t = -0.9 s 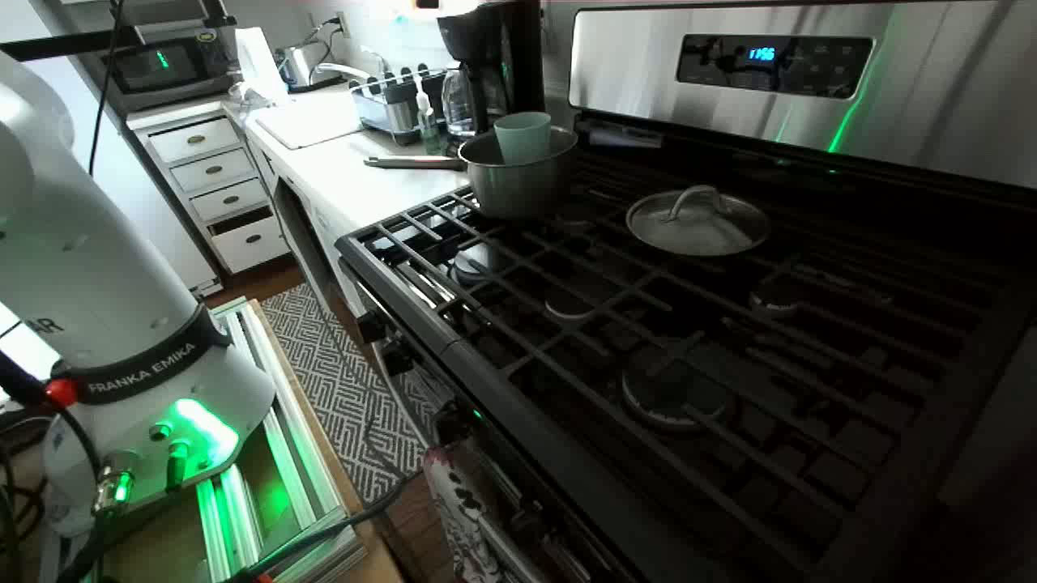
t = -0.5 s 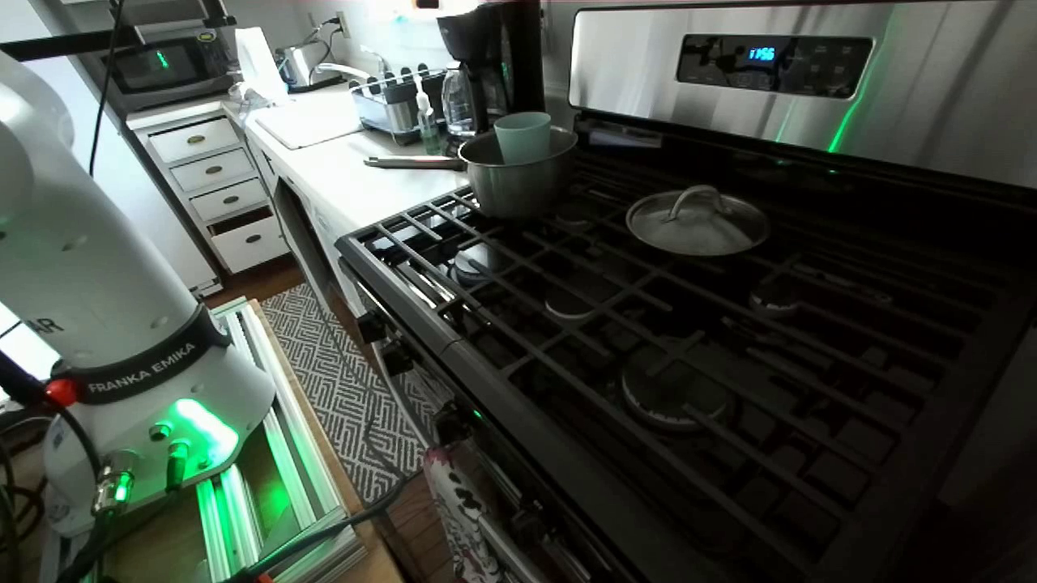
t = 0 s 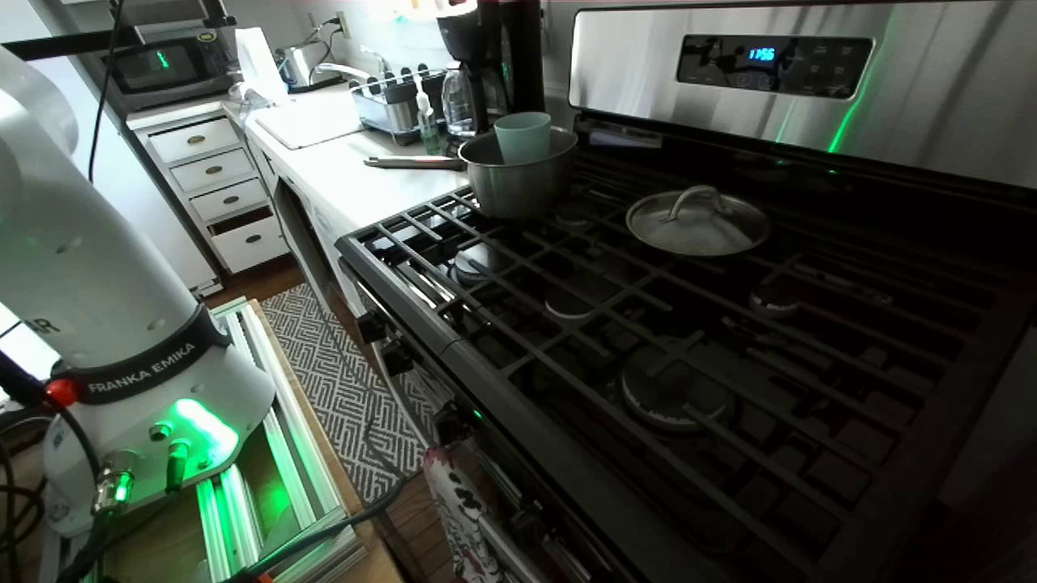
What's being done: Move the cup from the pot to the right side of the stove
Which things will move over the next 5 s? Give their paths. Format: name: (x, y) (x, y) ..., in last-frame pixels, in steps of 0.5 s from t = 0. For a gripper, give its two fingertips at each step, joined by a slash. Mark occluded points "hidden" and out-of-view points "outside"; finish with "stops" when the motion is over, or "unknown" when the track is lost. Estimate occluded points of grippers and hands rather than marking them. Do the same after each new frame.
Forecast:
mint green cup: (525, 155) (525, 155) (525, 155) (525, 155) (525, 155) (525, 155) (525, 155) (525, 155) (528, 154) (535, 132) (543, 95)
gripper: (491, 25)/(463, 8) (517, 75)/(485, 62) (534, 69)/(499, 58) (527, 89)/(496, 79) (537, 128)/(515, 113) (540, 135)/(518, 120) (550, 141)/(529, 125) (556, 148)/(539, 134) (553, 149)/(545, 144) (546, 121)/(545, 121) (555, 44)/(555, 44)

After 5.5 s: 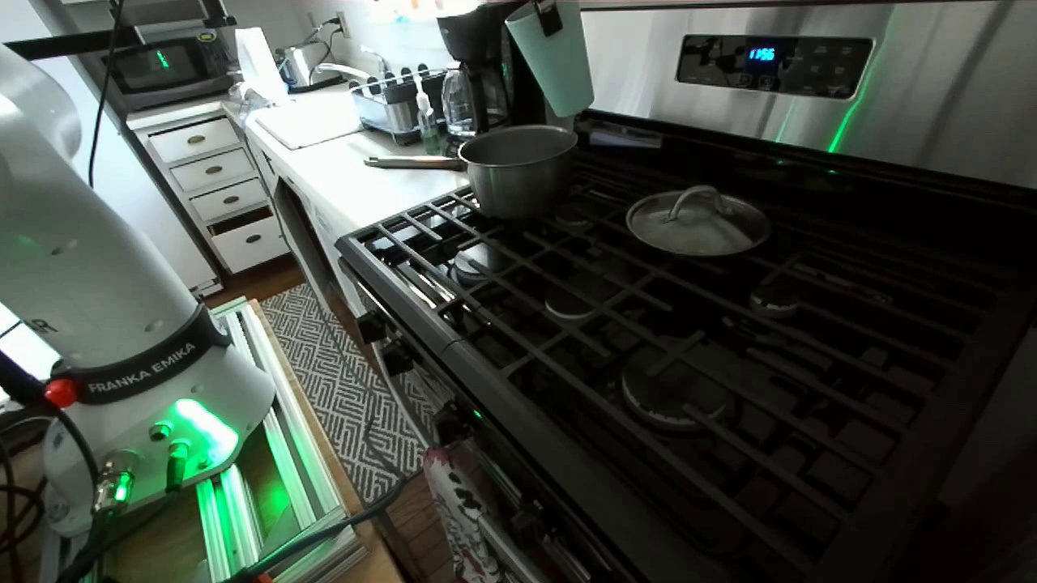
mint green cup: (553, 55) (640, 135) (678, 186) (702, 217) (730, 238) (782, 255) (827, 280) (839, 289) stops
gripper: (556, 32)/(555, 31) (642, 103)/(642, 101) (679, 186)/(680, 184) (699, 208)/(700, 207) (717, 230)/(718, 228) (754, 242)/(756, 240) (795, 270)/(798, 268) (795, 281)/(824, 268) (792, 275)/(869, 240) (802, 175)/(860, 122) (729, 136)/(740, 100)

